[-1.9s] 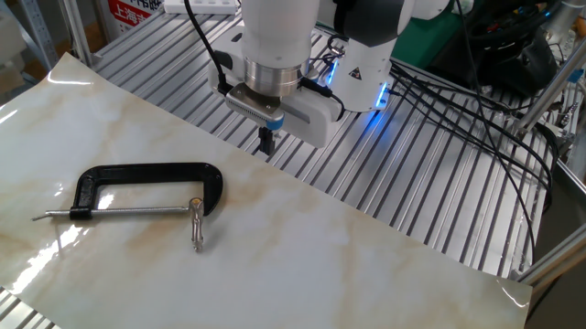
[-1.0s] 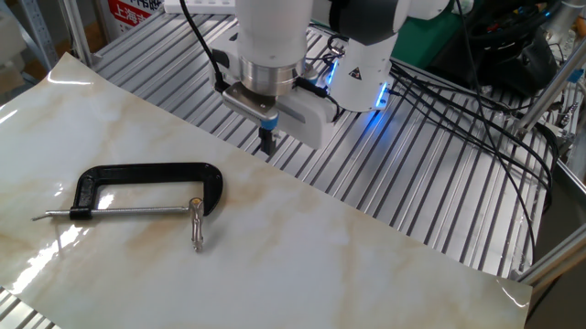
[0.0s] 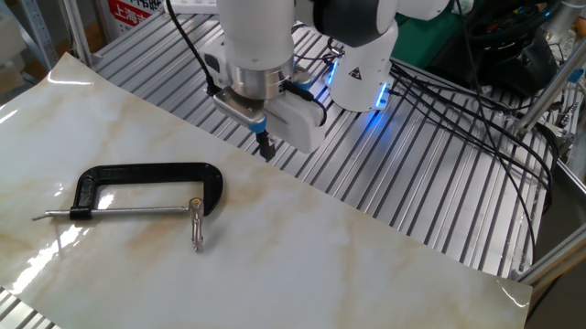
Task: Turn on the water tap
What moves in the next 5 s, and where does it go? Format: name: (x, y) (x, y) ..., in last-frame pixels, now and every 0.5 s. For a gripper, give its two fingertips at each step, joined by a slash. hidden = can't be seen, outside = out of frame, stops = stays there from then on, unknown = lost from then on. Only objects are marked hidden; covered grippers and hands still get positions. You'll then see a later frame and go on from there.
gripper: (266, 157)/(266, 157) (246, 164)/(246, 164) (235, 173)/(235, 173) (218, 183)/(218, 183) (215, 183)/(215, 183) (215, 183)/(215, 183) (216, 182)/(216, 182) (213, 183)/(213, 183) (196, 198)/(196, 198) (183, 209)/(183, 209) (181, 217)/(181, 217)

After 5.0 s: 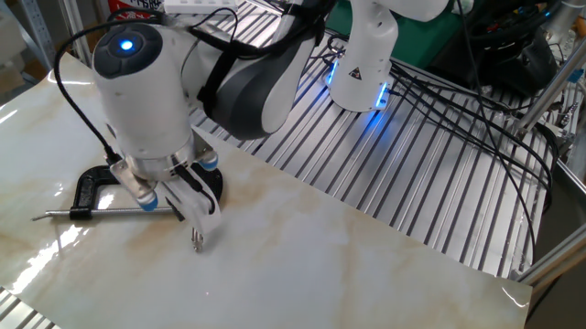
silver water tap with lever handle: (196, 224) hidden hidden hidden hidden hidden hidden (196, 224) (199, 220) (202, 217) (205, 214)
gripper: (181, 217)/(181, 217) (174, 236)/(174, 236) (171, 247)/(171, 247) (174, 246)/(174, 246) (175, 247)/(175, 247) (175, 247)/(175, 247) (175, 247)/(175, 247) (186, 241)/(186, 241) (194, 235)/(194, 235) (201, 230)/(201, 230) (210, 222)/(210, 222)

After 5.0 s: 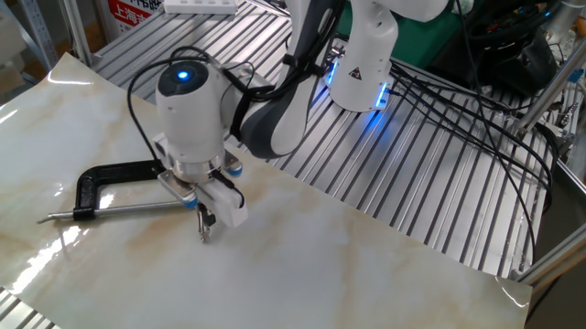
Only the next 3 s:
gripper: (209, 224)/(209, 224) (218, 216)/(218, 216) (220, 213)/(220, 213) (221, 211)/(221, 211) (222, 211)/(222, 211) (221, 202)/(221, 202) (223, 185)/(223, 185)

